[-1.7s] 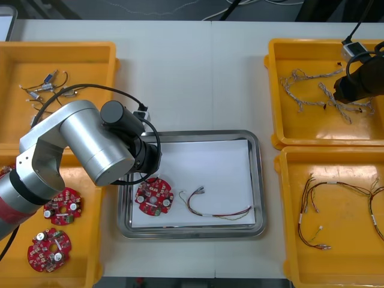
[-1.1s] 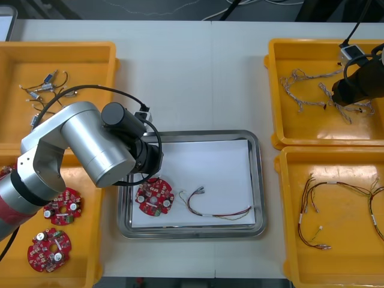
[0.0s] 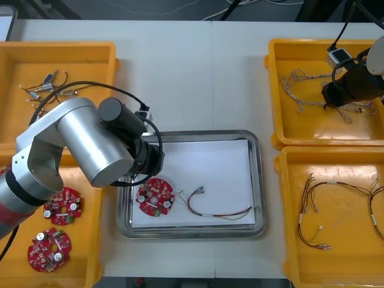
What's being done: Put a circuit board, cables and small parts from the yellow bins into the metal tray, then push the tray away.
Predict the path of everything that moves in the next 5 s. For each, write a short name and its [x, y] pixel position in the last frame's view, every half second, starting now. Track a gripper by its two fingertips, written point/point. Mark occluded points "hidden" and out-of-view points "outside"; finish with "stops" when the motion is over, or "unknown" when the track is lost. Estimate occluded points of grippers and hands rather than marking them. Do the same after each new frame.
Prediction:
grey twisted cable: [340, 103] [340, 103] [343, 102] [343, 106] [338, 115] [328, 122] [322, 122] [317, 123] stops
grey twisted cable: [354, 106] [353, 104] [354, 97] [359, 95] [352, 97] [336, 101] [330, 105] [324, 109] [321, 111] stops
robot's left gripper: [157, 164]/[139, 162] [153, 148]/[134, 148] [117, 130]/[96, 134] [83, 116]/[62, 119] [57, 112]/[36, 116] [50, 111]/[29, 111] [51, 110]/[30, 110] [49, 112]/[28, 112] [45, 112]/[24, 112] [45, 117]/[25, 114] [43, 112]/[23, 110]
robot's right gripper: [329, 99]/[329, 99] [327, 100]/[327, 100] [335, 91]/[335, 90] [351, 90]/[351, 90] [351, 90]/[352, 90] [337, 95]/[350, 88] [333, 91]/[346, 85] [326, 110]/[338, 103] [318, 121]/[329, 113] [310, 131]/[321, 124] [304, 132]/[314, 125]

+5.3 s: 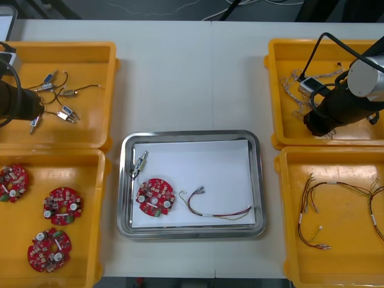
grey twisted cable: [314, 121] [314, 120] [318, 119] [335, 115] [347, 103] [354, 80] [356, 60] [352, 53] [338, 58] [324, 76] [320, 100]
grey twisted cable: [321, 111] [321, 112] [321, 112] [327, 114] [336, 112] [341, 102] [344, 97] [344, 97] [344, 97] [344, 97] hidden
robot's left gripper: [42, 110]/[22, 109] [43, 112]/[23, 111] [47, 113]/[28, 112] [45, 118]/[26, 115] [41, 119]/[22, 115] [40, 121]/[21, 118] [43, 126]/[24, 123] [45, 124]/[27, 122] [46, 124]/[28, 122] [46, 123]/[28, 120] [42, 125]/[27, 123]
robot's right gripper: [309, 128]/[310, 127] [309, 126]/[310, 125] [312, 122]/[312, 122] [328, 116]/[328, 116] [342, 103]/[343, 102] [351, 79]/[351, 79] [353, 62]/[353, 61] [349, 56]/[349, 56] [333, 64]/[333, 64] [323, 74]/[323, 74] [317, 100]/[317, 100]

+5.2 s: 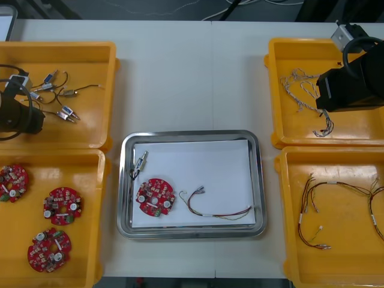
small metal part with black wire: [33, 118] [34, 119] [33, 118] [33, 115] [38, 116] [38, 115] [40, 116] [42, 117] [45, 118] [61, 123] [95, 129]
grey twisted cable: [319, 109] [320, 115] [292, 147] [262, 163] [226, 169] [218, 164] stops
robot's left gripper: [37, 125]/[32, 124] [39, 126]/[33, 125] [40, 126]/[34, 125] [36, 123]/[30, 122] [41, 125]/[35, 124] [42, 124]/[36, 123] [44, 122]/[38, 121] [45, 124]/[39, 122] [47, 131]/[41, 130] [64, 135]/[58, 134] [105, 141]/[98, 140]
robot's right gripper: [317, 107]/[318, 107] [318, 112]/[319, 112] [291, 145]/[291, 145] [260, 161]/[261, 161] [226, 171]/[226, 171] [214, 165]/[214, 164] [220, 159]/[220, 159] [216, 168]/[223, 151] [224, 156]/[233, 140] [244, 136]/[259, 126] [277, 125]/[297, 120]

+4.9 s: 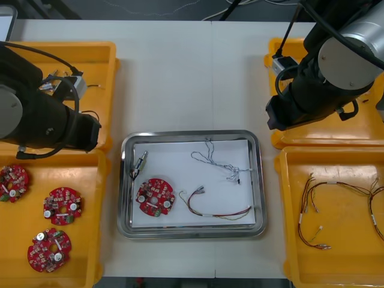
small metal part with black wire: [90, 127] [116, 137] [130, 145] hidden hidden hidden hidden hidden hidden hidden hidden
robot's left gripper: [96, 141]/[89, 141] [120, 150]/[113, 149] [129, 158]/[123, 157] [149, 148]/[143, 147] [153, 154]/[147, 153] [160, 159]/[154, 158] [165, 165]/[159, 165] [168, 165]/[162, 165] stops
robot's right gripper: [270, 127]/[290, 122] [297, 111]/[318, 109] [321, 115]/[343, 115] [340, 130]/[363, 133] [354, 148]/[377, 153] [358, 151]/[381, 155] [358, 154]/[382, 159] [363, 158]/outside stops

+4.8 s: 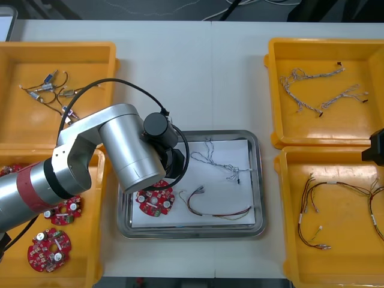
robot's left gripper: [168, 167]/[162, 166] [173, 169]/[156, 167] [174, 170]/[155, 168] [160, 156]/[138, 155] [120, 145]/[98, 146] [75, 148]/[53, 146] [50, 157]/[27, 155] [47, 155]/[24, 154] stops
robot's right gripper: [363, 158]/outside [361, 159]/outside [359, 160]/[383, 163] [355, 159]/[379, 162] [329, 165]/[351, 163] [291, 174]/[309, 164] [272, 188]/[283, 170] [239, 199]/[244, 177] [214, 212]/[216, 191] [202, 229]/[202, 207] [202, 232]/[202, 210]

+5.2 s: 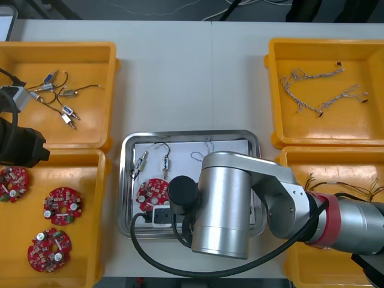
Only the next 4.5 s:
small metal part with black wire: [139, 166] [139, 166] [139, 166] [139, 165] [137, 161] [136, 148] [138, 136] [140, 125] [143, 112] [148, 92]
small metal part with black wire: [166, 161] [166, 161] [166, 161] [166, 161] [164, 158] [162, 143] [164, 132] [166, 121] [168, 108] [172, 88]
grey twisted cable: [218, 162] [218, 162] [218, 162] [218, 162] [217, 161] [214, 143] [215, 133] [216, 122] [217, 110] [220, 92]
metal tray with white liner: [191, 184] [191, 184] [191, 184] [191, 184] [189, 182] [188, 163] [189, 151] [190, 139] [192, 126] [194, 106]
round red circuit board: [155, 197] [155, 197] [155, 197] [155, 197] [152, 193] [153, 178] [155, 166] [156, 154] [158, 140] [162, 118]
red and black cable harness: hidden [211, 208] [211, 208] [211, 208] [208, 206] [208, 186] [209, 174] [210, 162] [211, 149] [212, 127]
robot's right gripper: [201, 234]/[201, 212] [199, 242]/[199, 220] [195, 246]/[196, 225] [194, 238]/[194, 231] [189, 236]/[189, 229] [192, 215]/[192, 209] [197, 204]/[196, 198] [195, 192]/[195, 187] [194, 174]/[194, 168] [195, 150]/[196, 145]

